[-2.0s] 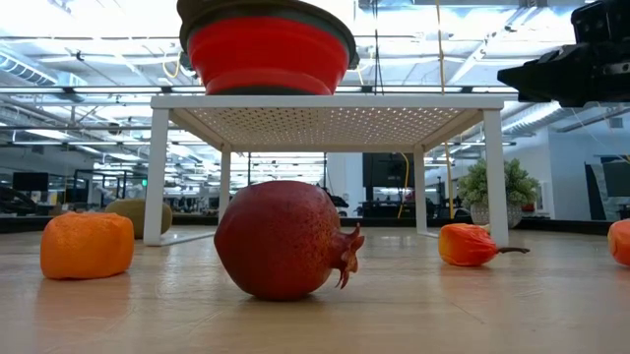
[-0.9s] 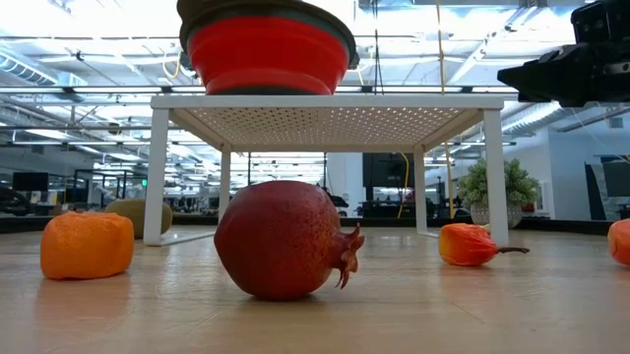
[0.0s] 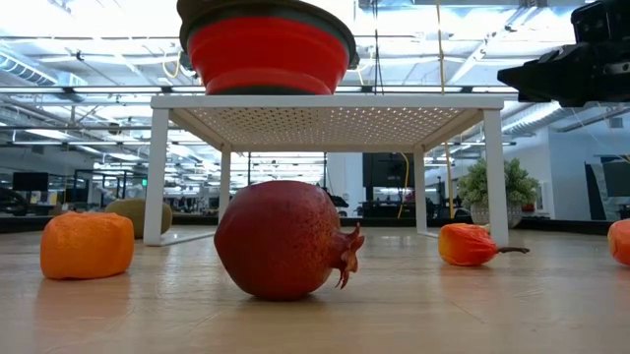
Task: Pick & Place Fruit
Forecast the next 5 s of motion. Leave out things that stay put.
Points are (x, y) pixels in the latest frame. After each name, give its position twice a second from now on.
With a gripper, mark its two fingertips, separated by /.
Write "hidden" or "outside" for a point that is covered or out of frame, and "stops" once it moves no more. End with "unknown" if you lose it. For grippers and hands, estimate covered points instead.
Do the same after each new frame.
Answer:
robot's left gripper: (272, 61)/(286, 47) (295, 85)/(310, 72) (300, 85)/(314, 73) (296, 87)/(319, 67) outside outside outside outside (119, 43)/(150, 29) (76, 90)/(113, 89) (91, 115)/(109, 118)

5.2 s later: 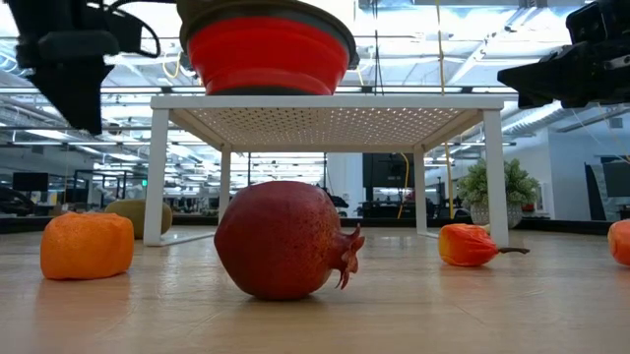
brown kiwi: (138, 218) (138, 218) (138, 218) (138, 218) (138, 218) (138, 218) (138, 218) (142, 218) (145, 217) (145, 212) (149, 176)
robot's left gripper: (82, 131)/(94, 136) (85, 160)/(94, 166) (97, 178)/(106, 184) (117, 186)/(127, 190) (129, 189)/(139, 193) (138, 185)/(147, 190) (137, 207)/(146, 217) (137, 218)/(146, 231) (140, 226)/(145, 235) (138, 226)/(144, 233) (141, 195)/(148, 197)

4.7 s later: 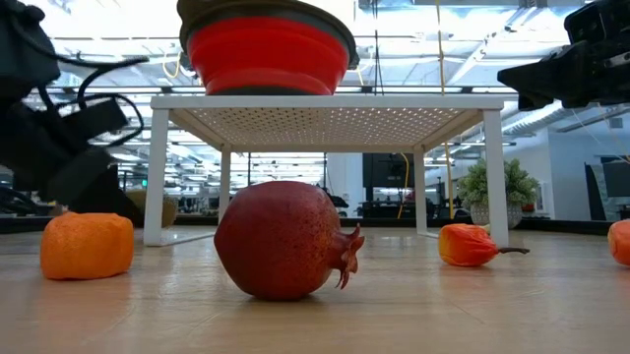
brown kiwi: (146, 209) (151, 154) (156, 98) hidden hidden hidden hidden hidden hidden hidden hidden
robot's left gripper: (140, 219)/(147, 224) (141, 173)/(149, 175) (150, 109)/(160, 111) (168, 52)/(179, 55) (179, 2)/(190, 2) outside outside outside outside outside outside
robot's right gripper: (501, 86)/(501, 86) (501, 86)/(501, 86) (501, 86)/(501, 86) (501, 86)/(501, 86) (501, 86)/(501, 86) (501, 86)/(501, 86) (501, 86)/(501, 86) (501, 86)/(501, 86) (501, 86)/(501, 86) (500, 77)/(500, 77) (520, 27)/(520, 27)

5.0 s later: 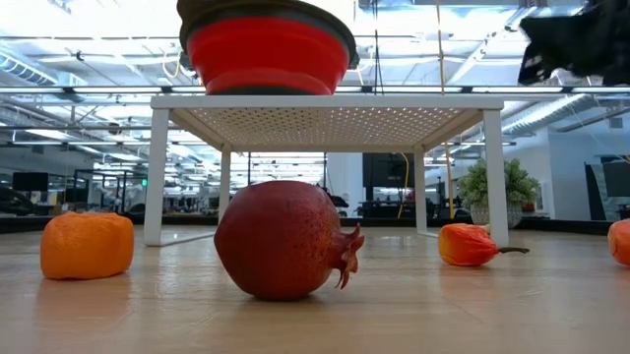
robot's left gripper: outside outside outside (293, 2)/outside (286, 45)/(295, 35) (274, 68)/(284, 58) (276, 84)/(285, 73) (277, 83)/(288, 68) (272, 65)/(285, 41) outside outside
robot's right gripper: (520, 27)/(520, 27) (524, 2)/(524, 2) (494, 2)/(483, 5) (481, 4)/(465, 8) (480, 5)/(464, 8) (464, 20)/(453, 23) (464, 27)/(452, 29) (464, 27)/(452, 30) (464, 27)/(452, 29) (464, 34)/(452, 36) (465, 41)/(452, 43)

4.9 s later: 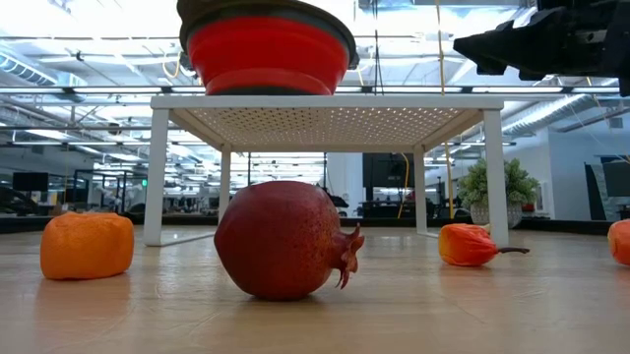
robot's left gripper: outside outside (28, 65)/(26, 62) outside outside outside outside outside outside outside outside
robot's right gripper: (465, 41)/(452, 43) (465, 41)/(452, 44) (465, 42)/(452, 45) (465, 42)/(452, 45) (465, 42)/(452, 45) (465, 42)/(452, 45) (465, 42)/(452, 45) (461, 44)/(450, 49) (484, 63)/(469, 70) (500, 77)/(484, 84) (505, 92)/(488, 98)

